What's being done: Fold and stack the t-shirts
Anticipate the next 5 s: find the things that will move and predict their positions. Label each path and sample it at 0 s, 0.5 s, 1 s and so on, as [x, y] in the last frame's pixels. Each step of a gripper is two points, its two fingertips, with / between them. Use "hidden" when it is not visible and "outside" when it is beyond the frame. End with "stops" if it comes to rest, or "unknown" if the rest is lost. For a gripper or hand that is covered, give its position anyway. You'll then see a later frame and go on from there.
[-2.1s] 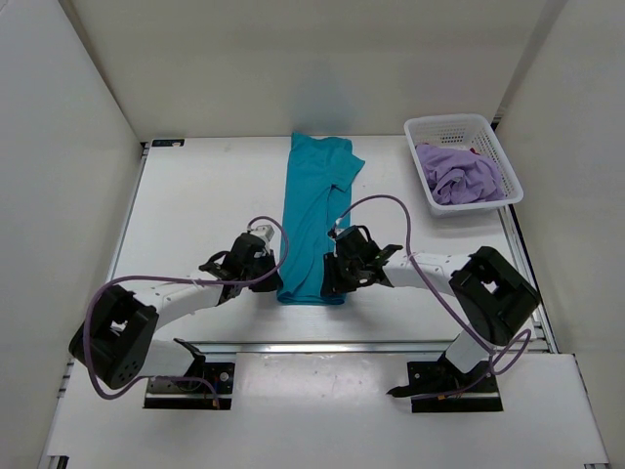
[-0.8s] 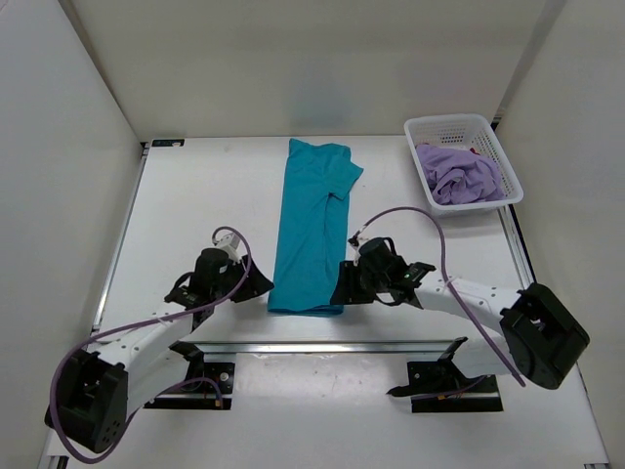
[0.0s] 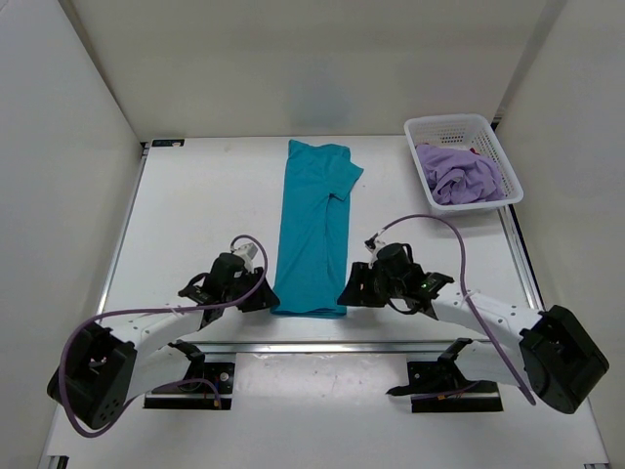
teal t-shirt: [314, 227] [314, 227] [319, 221] [325, 212] [325, 203] [325, 202] [325, 198] [324, 191] stops
robot's left gripper: [270, 302]/[279, 301] [276, 304]/[276, 304] [272, 302]/[272, 302] [289, 222]/[289, 222] [292, 211]/[293, 210] [307, 202]/[312, 200] [306, 258]/[309, 256] [300, 266]/[303, 265] [291, 250]/[296, 247] [284, 246]/[292, 241] [285, 237]/[295, 230]
robot's right gripper: [337, 302]/[351, 303] [339, 311]/[343, 311] [345, 317]/[347, 317] [363, 225]/[365, 226] [357, 201]/[359, 202] [355, 202]/[358, 203] [326, 220]/[328, 220] [320, 186]/[322, 186] [326, 200]/[328, 201] [321, 180]/[323, 181] [329, 171]/[334, 172]

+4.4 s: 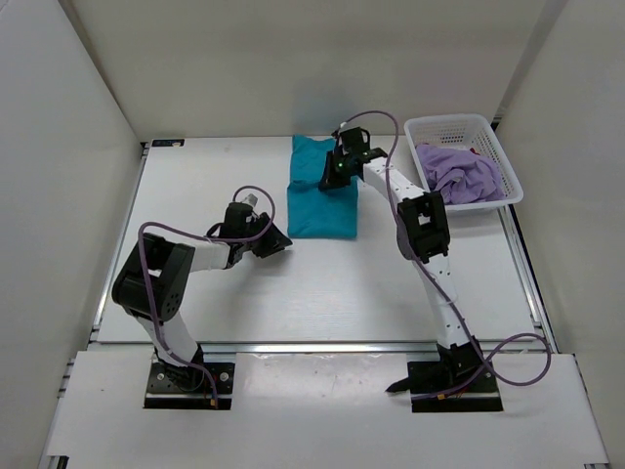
teal t-shirt: [324, 188] [325, 188] [325, 188] [324, 196] [322, 207] [321, 227] [323, 243] [326, 218] [325, 207] [325, 207] [322, 211]
robot's left gripper: [284, 246]/[291, 242] [285, 239]/[295, 232] [287, 232]/[294, 228] [289, 232]/[292, 230] [293, 231]/[293, 231] [281, 286]/[281, 286] [282, 243]/[282, 243] [283, 196]/[283, 196] [274, 176]/[281, 170] [305, 226]/[311, 223] [297, 227]/[303, 223]
robot's right gripper: [320, 187]/[322, 188] [327, 178]/[330, 179] [343, 163]/[355, 162] [353, 239]/[364, 243] [349, 235]/[350, 236] [346, 289]/[348, 289] [345, 241]/[347, 241] [351, 189]/[353, 190] [341, 172]/[354, 176] [348, 214]/[350, 215] [349, 216]/[351, 216]

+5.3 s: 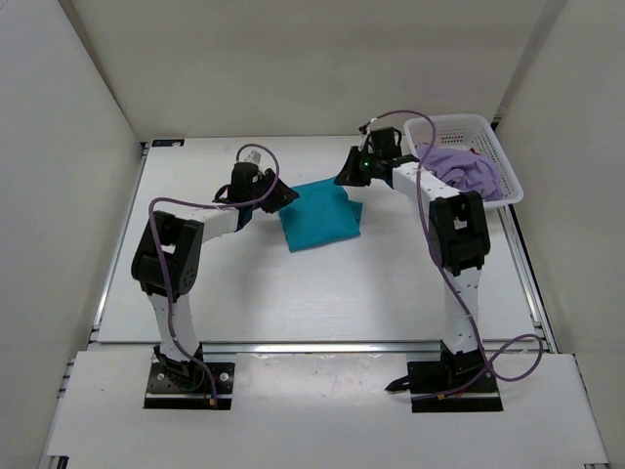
teal t-shirt: [319, 214] [318, 216] [318, 216] [293, 195] [200, 179] [159, 179] stops
purple t-shirt: [460, 176] [460, 176] [460, 176] [460, 176] [460, 176] [460, 176] [460, 176] [460, 176] [460, 176] [460, 176] [446, 170]
robot's left gripper: [292, 200]/[298, 196] [275, 208]/[282, 202] [275, 219]/[289, 211] [292, 198]/[292, 198] [162, 190]/[162, 190] [157, 194]/[157, 188] [171, 208]/[176, 184] [240, 210]/[247, 198] [314, 239]/[318, 238] stops
robot's right gripper: [335, 183]/[337, 183] [330, 195]/[332, 196] [321, 176]/[338, 179] [331, 223]/[346, 227] [322, 229]/[337, 232] [319, 251]/[334, 254] [317, 240]/[330, 242] [396, 166]/[398, 167] [437, 177]/[451, 186] [434, 188]/[451, 195] [438, 182]/[441, 183]

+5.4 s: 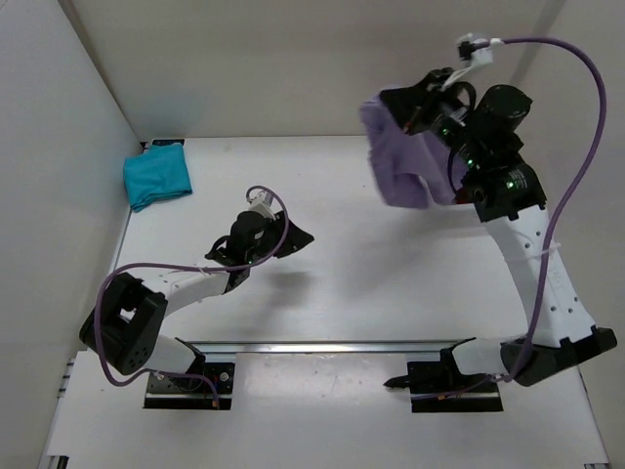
purple t-shirt: [418, 158] [357, 227] [364, 239] [333, 200] [328, 231] [331, 234] [329, 234] [329, 234] [324, 234] [314, 233] [313, 234]
robot's left gripper: [306, 239]/[312, 237] [259, 231]/[268, 223] [282, 254]/[294, 247] [247, 225]/[257, 214] [217, 214]/[227, 203] [256, 233]/[269, 225] [258, 229]/[268, 221] [271, 221]/[271, 221] [261, 214]/[261, 214] [259, 223]/[259, 223] [258, 224]/[258, 224]
robot's right gripper: [382, 92]/[385, 91] [409, 141]/[411, 141] [391, 157]/[393, 158] [291, 95]/[294, 93] [404, 205]/[405, 206] [390, 189]/[403, 196] [355, 261]/[365, 261] [336, 275]/[342, 275] [342, 262]/[345, 262] [308, 276]/[324, 271] [327, 268]/[329, 267]

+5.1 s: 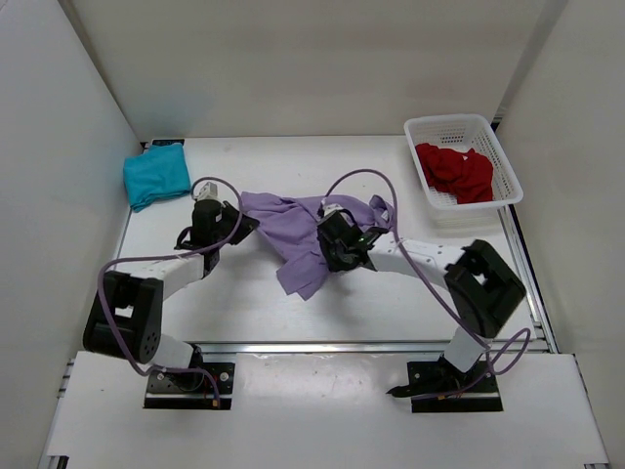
purple t-shirt: [312, 234] [314, 222] [307, 204] [289, 188] [299, 214] [301, 220] [301, 220] [302, 219] [304, 218] [306, 217] [316, 209]
robot's left gripper: [256, 221]/[256, 221] [227, 198]/[227, 198] [198, 139]/[198, 139] [227, 233]/[235, 228] [219, 246]/[219, 246] [201, 277]/[205, 270] [203, 273]/[207, 265] [202, 267]/[202, 267] [205, 219]/[205, 219] [219, 216]/[219, 216] [228, 216]/[228, 216]
robot's right gripper: [330, 263]/[333, 263] [362, 178]/[366, 178] [357, 99]/[360, 99] [398, 186]/[401, 186] [387, 198]/[403, 203] [362, 231]/[379, 233] [350, 241]/[366, 242] [358, 244]/[374, 245] [401, 252]/[415, 259] [403, 240]/[415, 245] [404, 239]/[406, 240]

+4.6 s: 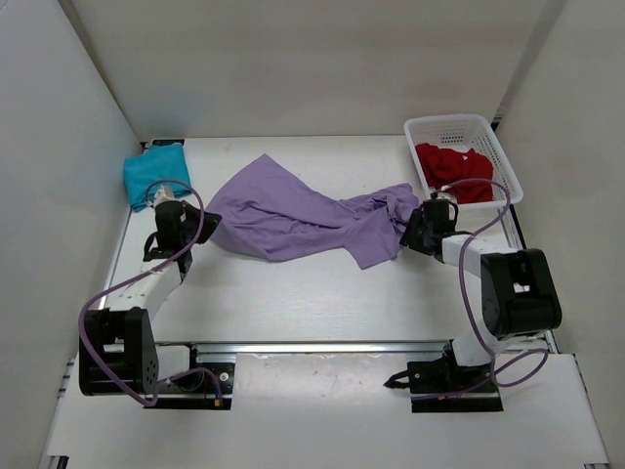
purple t-shirt: [307, 217] [317, 208] [327, 200] [329, 191] [306, 201] [301, 156] [282, 107] [288, 200] [292, 214] [290, 206] [289, 200]
robot's left gripper: [220, 216]/[220, 216] [228, 216]/[228, 216] [242, 184]/[242, 184] [165, 119]/[165, 119] [196, 133]/[196, 133] [174, 56]/[174, 56] [141, 84]/[141, 84] [187, 224]/[187, 224] [193, 245]/[193, 245] [180, 226]/[180, 226] [178, 225]/[178, 225]
robot's right gripper: [403, 239]/[414, 244] [403, 239]/[405, 240] [403, 208]/[405, 209] [453, 96]/[457, 97] [408, 108]/[411, 109] [437, 42]/[439, 43] [448, 70]/[451, 71] [414, 249]/[416, 250] [410, 273]/[412, 274] [397, 210]/[399, 211] [389, 175]/[391, 176]

